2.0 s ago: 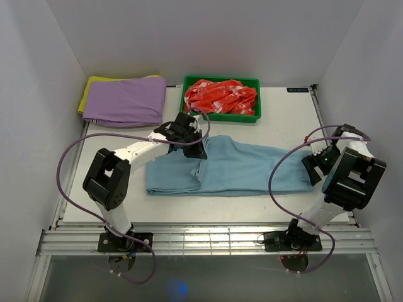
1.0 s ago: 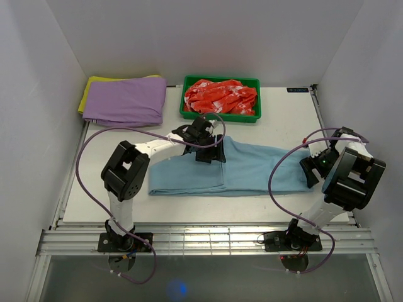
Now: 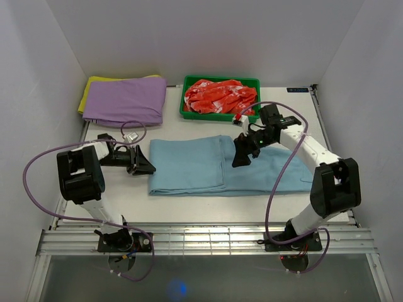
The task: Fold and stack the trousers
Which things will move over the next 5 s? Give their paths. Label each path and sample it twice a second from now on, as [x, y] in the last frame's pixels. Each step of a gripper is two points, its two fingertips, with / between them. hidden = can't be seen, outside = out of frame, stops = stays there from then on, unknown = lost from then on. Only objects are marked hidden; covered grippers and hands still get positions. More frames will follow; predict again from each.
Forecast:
light blue trousers: [228, 168] [228, 168] [228, 168] [228, 168] [229, 169] [229, 169] [229, 168] [227, 168] [215, 166] [194, 160] [193, 159]
robot's left gripper: [153, 172]/[156, 169] [153, 172]/[156, 168] [151, 171]/[155, 167] [146, 170]/[152, 165] [150, 171]/[155, 165] [155, 169]/[155, 169] [153, 175]/[156, 169] [154, 176]/[154, 176] [141, 174]/[141, 174] [127, 150]/[127, 150] [131, 135]/[131, 135]
robot's right gripper: [232, 165]/[238, 156] [217, 165]/[226, 162] [221, 166]/[221, 166] [223, 166]/[223, 166] [225, 171]/[226, 171] [226, 170]/[226, 170] [226, 170]/[226, 170] [226, 170]/[226, 170] [224, 164]/[235, 159] [276, 151]/[291, 151] [271, 166]/[279, 169]

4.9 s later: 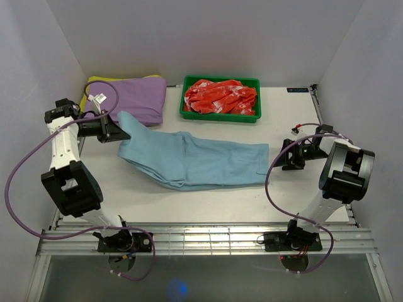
light blue trousers: [191, 159] [204, 159] [213, 160] [219, 162] [221, 162] [222, 162] [223, 161] stops
robot's left gripper: [130, 136]/[130, 136] [156, 129]/[156, 129] [208, 139]/[208, 139] [232, 153]/[232, 153] [244, 158]/[244, 158] [253, 158]/[253, 158] [258, 160]/[258, 160] [258, 160]/[260, 160] [247, 158]/[259, 158] [200, 148]/[211, 149] [198, 159]/[206, 160]
robot's right gripper: [272, 165]/[282, 168] [261, 168]/[262, 168] [259, 168]/[259, 168] [259, 169]/[259, 169] [258, 170]/[258, 170] [257, 170]/[257, 170] [257, 170]/[257, 170] [257, 171]/[257, 171] [271, 158]/[275, 159] [256, 160]/[264, 164] [257, 164]/[257, 164]

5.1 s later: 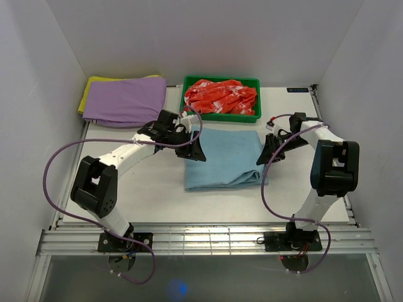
light blue trousers: [225, 160] [226, 161] [227, 161] [227, 161] [227, 161] [227, 161] [227, 161] [226, 159] [216, 150] [197, 130] [148, 69]
robot's left gripper: [198, 159]/[206, 160] [197, 172]/[201, 171] [199, 168]/[202, 169] [198, 180]/[202, 178] [184, 162]/[194, 162] [173, 178]/[187, 172] [184, 178]/[198, 172] [191, 180]/[192, 179] [183, 164]/[183, 164] [165, 138]/[165, 138] [110, 79]/[110, 79]
robot's right gripper: [257, 164]/[257, 164] [261, 171]/[268, 171] [249, 167]/[254, 165] [247, 186]/[252, 188] [265, 162]/[279, 162] [258, 184]/[274, 189] [258, 182]/[262, 184] [258, 181]/[261, 182] [247, 173]/[250, 173] [227, 150]/[230, 148] [184, 91]/[187, 89]

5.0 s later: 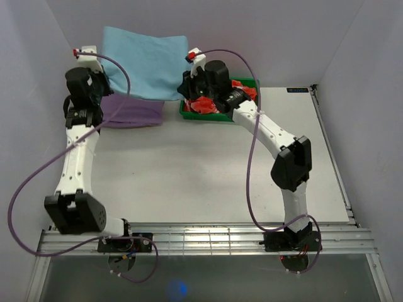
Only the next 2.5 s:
light blue trousers: [145, 65] [126, 94] [124, 97] [123, 101] stops
robot's left gripper: [105, 77]/[105, 77] [87, 92]/[87, 92] [85, 102]/[88, 101] [72, 108]/[90, 103] [94, 126]/[112, 126] [113, 152]/[129, 153]
robot's right gripper: [180, 89]/[183, 87] [153, 103]/[156, 102] [149, 109]/[160, 101] [167, 80]/[184, 70] [254, 106]/[274, 98] [276, 158]/[295, 156]

